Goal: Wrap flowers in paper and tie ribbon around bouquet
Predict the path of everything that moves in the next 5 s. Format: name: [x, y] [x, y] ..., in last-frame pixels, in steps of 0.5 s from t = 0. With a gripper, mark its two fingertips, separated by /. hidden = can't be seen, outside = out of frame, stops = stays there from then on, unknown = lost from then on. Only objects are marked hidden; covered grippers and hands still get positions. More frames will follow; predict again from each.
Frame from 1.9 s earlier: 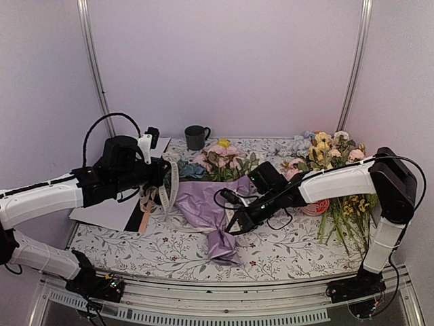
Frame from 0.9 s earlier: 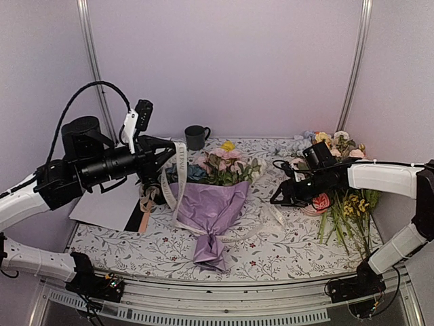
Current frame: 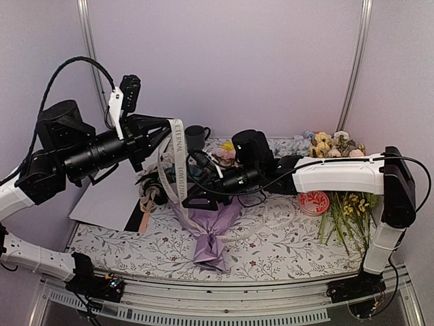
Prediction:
cream printed ribbon: [192, 189] [204, 207] [215, 225] [219, 229] [220, 230] [220, 230] [221, 230] [222, 230] [218, 225] [207, 213] [195, 200]
robot's left gripper: [175, 123]/[175, 123] [169, 121]/[169, 121] [159, 219]/[164, 221] [175, 221]/[193, 243] [190, 209]/[204, 230] [205, 216]/[205, 216] [209, 221]/[209, 221] [211, 223]/[211, 223] [211, 225]/[211, 225] [211, 225]/[211, 225] [216, 230]/[216, 230]
robot's right gripper: [183, 205]/[186, 196] [176, 201]/[176, 201] [187, 209]/[187, 209] [193, 210]/[193, 210] [193, 206]/[193, 206] [194, 205]/[194, 205] [244, 182]/[254, 181] [281, 224]/[299, 222] [281, 219]/[298, 220] [281, 213]/[281, 213] [182, 117]/[182, 117]

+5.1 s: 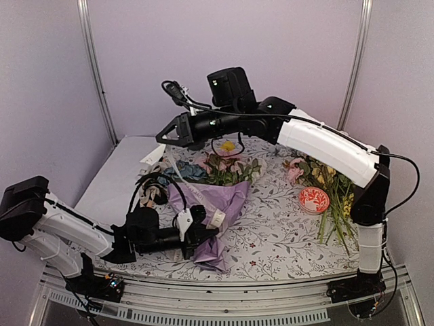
cream printed ribbon: [192, 197] [190, 217] [190, 224] [190, 225] [190, 225] [190, 224] [192, 225] [193, 226] [193, 226] [197, 223] [207, 224]
robot's left gripper: [218, 231]/[218, 231] [219, 233]/[219, 233] [219, 232]/[219, 232] [215, 226]/[215, 226] [215, 226]/[215, 226] [209, 218]/[217, 235] [155, 183]/[169, 184] [148, 215]/[162, 213] [163, 209]/[164, 209] [188, 200]/[188, 200] [260, 215]/[260, 215]
robot's right gripper: [159, 138]/[159, 138] [138, 170]/[147, 169] [142, 171]/[162, 166] [207, 180]/[215, 169] [211, 212]/[211, 211] [210, 208]/[210, 208] [214, 204]/[214, 204] [214, 204]/[214, 204] [214, 204]/[214, 204] [211, 200]/[211, 200] [207, 188]/[207, 188]

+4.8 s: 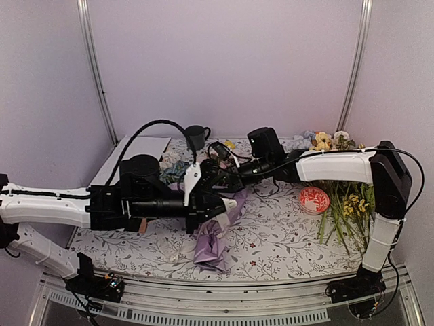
cream printed ribbon: [207, 222] [207, 227] [207, 231] [209, 232] stops
robot's left gripper: [234, 204]/[234, 204] [278, 242]/[278, 242] [269, 238]/[264, 269] [267, 220]/[269, 249] [262, 242]/[259, 267] [184, 193]/[200, 208] [188, 195]/[201, 206] [190, 200]/[196, 209] [199, 205]/[203, 211] [200, 209]/[200, 209] [192, 214]/[192, 214]
robot's right gripper: [208, 189]/[208, 189] [209, 191]/[209, 191] [210, 193]/[210, 193] [209, 193]/[210, 193] [209, 194]/[210, 194] [204, 198]/[204, 198] [197, 198]/[197, 198] [198, 201]/[198, 201] [198, 203]/[198, 203] [200, 205]/[202, 204] [211, 202]/[212, 202]

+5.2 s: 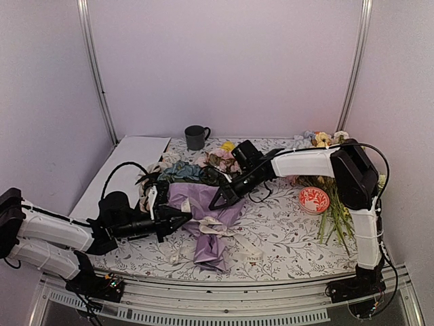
cream printed ribbon: [212, 234] [212, 234] [208, 234] [206, 234] [204, 234] [203, 230] [201, 230] [202, 228] [203, 227] [204, 228] [206, 230]
robot's left gripper: [191, 215]/[191, 215] [191, 216]/[191, 216] [191, 216]/[191, 216] [190, 215]/[190, 215] [189, 217]/[189, 217] [187, 217]/[187, 217] [185, 216]/[185, 216] [182, 217]/[182, 217] [171, 212]/[184, 222] [180, 201]/[193, 213] [183, 210]/[193, 220]
robot's right gripper: [210, 209]/[211, 209] [211, 223]/[211, 223] [209, 231]/[209, 232] [207, 232]/[207, 232] [204, 234]/[204, 233] [206, 225]/[206, 225] [209, 225]/[210, 224] [215, 218]/[215, 217] [213, 213]/[213, 213] [212, 218]/[214, 217] [212, 226]/[214, 226]

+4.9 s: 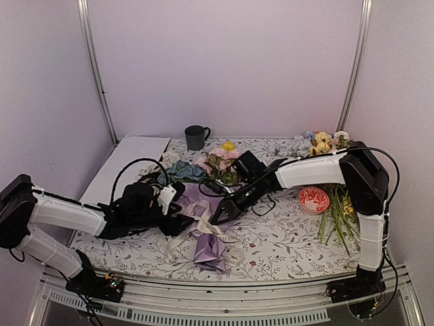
robot's left gripper: [181, 209]/[193, 220] [196, 218]/[198, 222] [203, 234]/[203, 237] [203, 230]/[204, 232] [204, 228]/[205, 230] [204, 227]/[204, 228] [198, 220]/[200, 224] [187, 206]/[193, 213] [194, 234]/[196, 236] [200, 232]/[201, 235] [202, 232]/[203, 234]
robot's right gripper: [212, 224]/[214, 224] [215, 224]/[216, 224] [212, 230]/[212, 230] [208, 228]/[208, 228] [207, 230]/[208, 230] [206, 234]/[206, 234] [207, 227]/[207, 227] [210, 228]/[210, 228] [208, 229]/[209, 229] [208, 231]/[209, 231] [204, 232]/[205, 232]

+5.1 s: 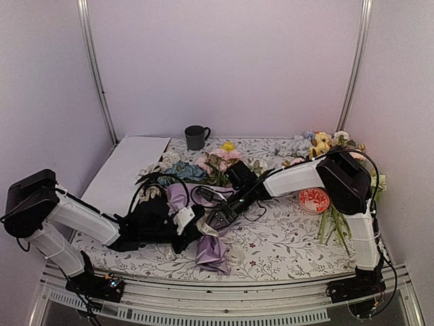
robot's left gripper: [203, 232]/[204, 234] [204, 233]/[205, 235] [204, 232]/[205, 234] [202, 228]/[205, 234] [176, 198]/[186, 203] [188, 212]/[198, 216] [195, 216]/[195, 216] [189, 209]/[189, 209] [184, 205]/[192, 217] [190, 199]/[198, 217] [201, 205]/[203, 213]
robot's right gripper: [204, 232]/[204, 232] [202, 232]/[203, 232] [203, 232]/[203, 232] [207, 231]/[207, 231] [209, 231]/[210, 231] [209, 231]/[210, 231] [210, 230]/[210, 230] [214, 225]/[215, 225] stops

